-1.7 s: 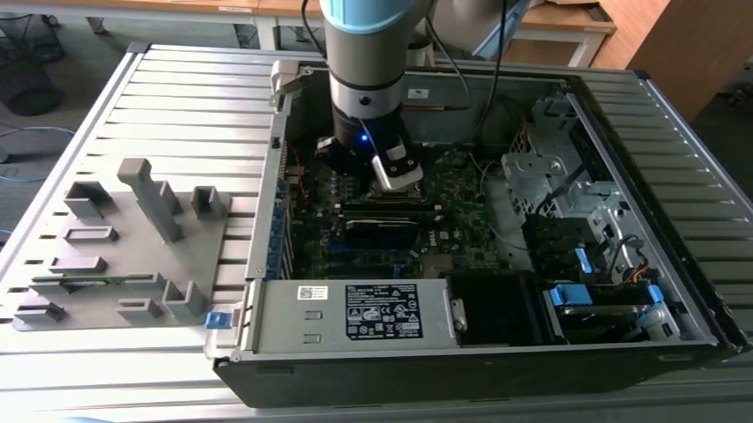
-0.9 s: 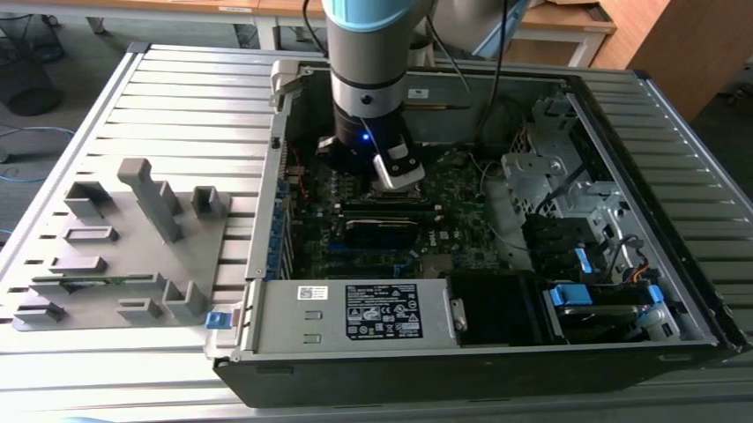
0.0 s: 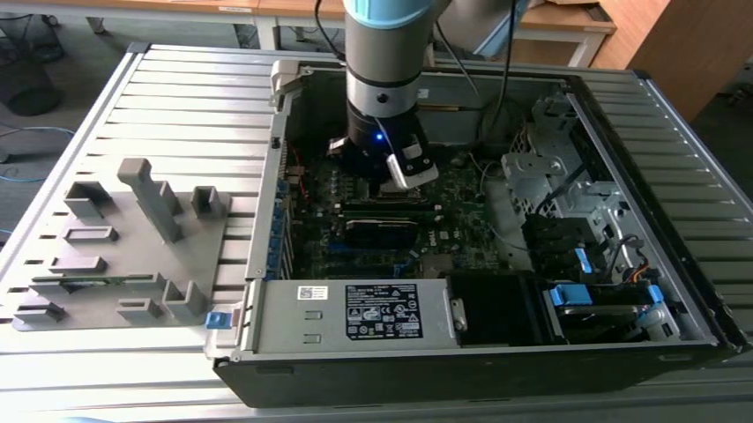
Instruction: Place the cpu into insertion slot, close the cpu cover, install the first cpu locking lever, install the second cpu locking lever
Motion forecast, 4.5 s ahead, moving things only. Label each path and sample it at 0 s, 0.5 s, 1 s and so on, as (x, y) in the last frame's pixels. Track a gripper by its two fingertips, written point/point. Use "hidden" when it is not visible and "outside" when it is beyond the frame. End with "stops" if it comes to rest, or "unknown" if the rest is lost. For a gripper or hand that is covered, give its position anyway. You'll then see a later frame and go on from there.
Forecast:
gripper: (379, 190)/(378, 190) (383, 191)/(383, 191) (391, 189)/(391, 189) (396, 186)/(395, 186) (396, 183)/(396, 183) (397, 182)/(396, 182) (399, 180)/(399, 180) (399, 178)/(399, 178) stops

